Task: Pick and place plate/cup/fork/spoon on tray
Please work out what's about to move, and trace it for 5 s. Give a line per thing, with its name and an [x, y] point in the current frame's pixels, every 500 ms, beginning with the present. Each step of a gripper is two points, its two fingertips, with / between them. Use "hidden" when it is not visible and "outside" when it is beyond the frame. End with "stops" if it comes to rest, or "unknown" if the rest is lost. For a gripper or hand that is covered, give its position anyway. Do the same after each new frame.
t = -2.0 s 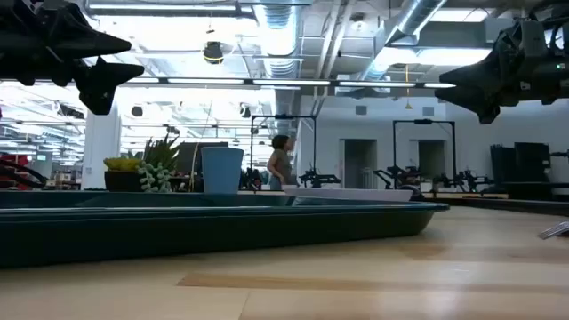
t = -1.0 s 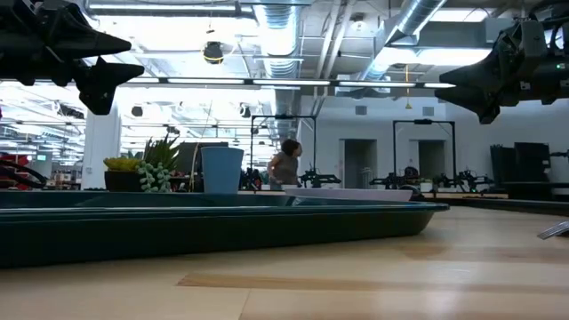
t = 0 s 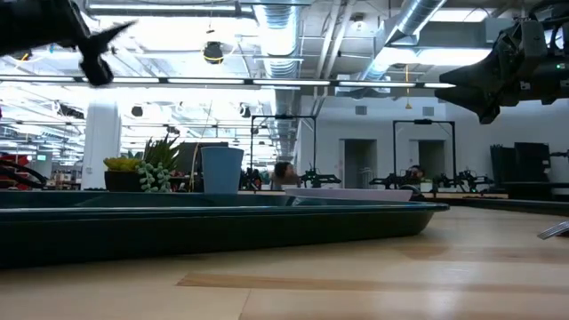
blue cup: [222, 176] [222, 176] [222, 176] [222, 176] [222, 176] [225, 172] [228, 168] [257, 126] [246, 172] [252, 172] [255, 173]
robot's left gripper: [141, 13]/outside [201, 2]/outside [235, 75]/[252, 62] [220, 140]/[232, 136] [217, 154]/[225, 153] [214, 159]/[217, 159] [224, 141]/[224, 141] [250, 110]/[250, 110] [235, 153]/[235, 153] [241, 153]/[241, 153] [243, 154]/[243, 154]
robot's right gripper: [439, 84]/[436, 99] [440, 67]/[436, 90] [439, 67]/[436, 93] [439, 76]/[437, 100] stops

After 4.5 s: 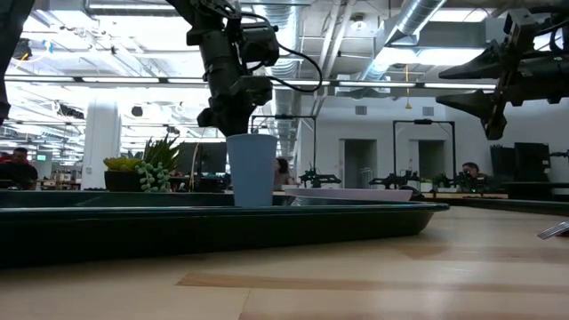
blue cup: [252, 172] [255, 173] [258, 174] [259, 174] [259, 174] [259, 174] [252, 174] [243, 173] stops
lilac plate: [348, 196] [348, 196] [348, 196] [348, 196] [348, 196] [348, 196] [349, 183] [350, 168] [340, 127] [327, 81] [330, 75]
dark green tray: [203, 225] [203, 225] [203, 225] [203, 225] [203, 225] [203, 225] [198, 227] [192, 230] stops
robot's left gripper: [241, 153]/[241, 153] [243, 154]/[243, 154] [243, 154]/[247, 152] [244, 151]/[257, 142] [252, 110]/[265, 97] [255, 85]/[268, 68] [254, 86]/[267, 70] [253, 87]/[267, 72] [263, 88]/[278, 74] [275, 79]/[279, 76] [273, 40]/[274, 40]
robot's right gripper: [439, 78]/[437, 102] [439, 78]/[437, 102] [439, 81]/[437, 105] [430, 80]/[435, 100] [413, 124]/[426, 132] [405, 174]/[429, 182] [400, 199]/[410, 203] [402, 170]/[402, 170] [388, 100]/[388, 100] [380, 89]/[382, 91] [386, 46]/[391, 58]

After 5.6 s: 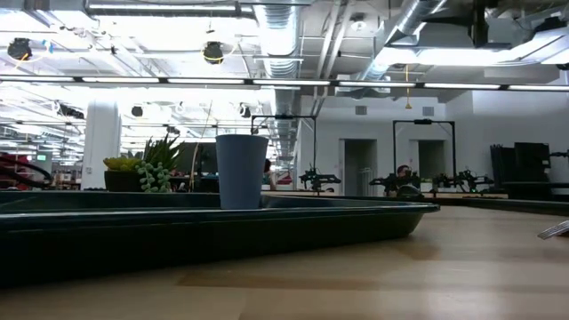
lilac plate: hidden [229, 52] [246, 119] [256, 146] [251, 154] [247, 157] [245, 162] [244, 167] [240, 175] [239, 191] [239, 193]
robot's left gripper: outside [91, 50]/[93, 49] [139, 133]/[141, 133] [160, 145]/[162, 144] [159, 148]/[162, 146] [156, 149]/[166, 144] [157, 152]/[177, 142] [154, 156]/[180, 143] [138, 162]/[183, 139] [131, 165]/[179, 144] [137, 167]/[184, 148]
robot's right gripper: [420, 3]/[423, 24] [414, 14]/[417, 33] [415, 17]/[418, 34] [416, 20]/[419, 38] [417, 25]/[421, 42] [417, 25]/[421, 42] [417, 25]/[421, 42] [417, 25]/[421, 42] [417, 25]/[421, 42] [419, 28]/[423, 45] [503, 96]/[509, 115]

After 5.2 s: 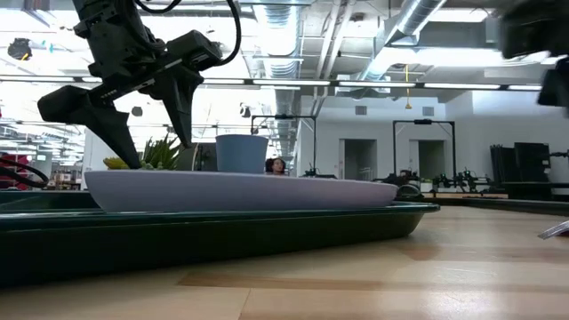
metal fork: [557, 230] [557, 230] [557, 240] [557, 247] [557, 247] [557, 247] [556, 247] hidden hidden hidden hidden
robot's left gripper: [138, 168]/[184, 149] [139, 167]/[182, 149] [142, 166]/[181, 148] [153, 163]/[192, 143] [156, 162]/[192, 142] [160, 161]/[195, 140] [164, 160]/[199, 137] [199, 108]/[227, 68] outside outside outside

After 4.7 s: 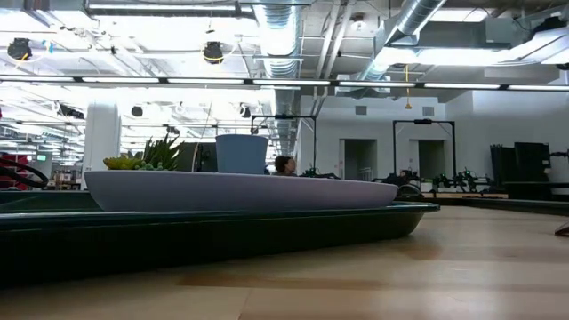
metal fork: hidden hidden hidden hidden hidden hidden [41, 53] [11, 175] [6, 194] [2, 199] hidden
robot's left gripper: outside outside outside outside outside outside [95, 80]/[95, 80] [71, 156]/[71, 156] [37, 185]/[37, 185] [20, 193]/[20, 193] [1, 203]/[12, 193]

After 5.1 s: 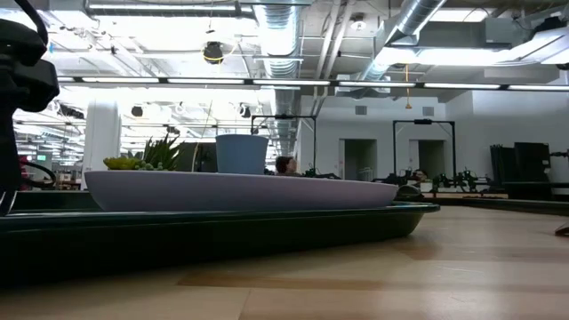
robot's left gripper: outside/[13, 192] outside outside outside [36, 95]/[50, 75] [45, 97]/[59, 77] [65, 98]/[79, 79] outside outside outside outside
robot's right gripper: outside outside outside [491, 40]/[519, 66] outside outside outside outside outside outside outside

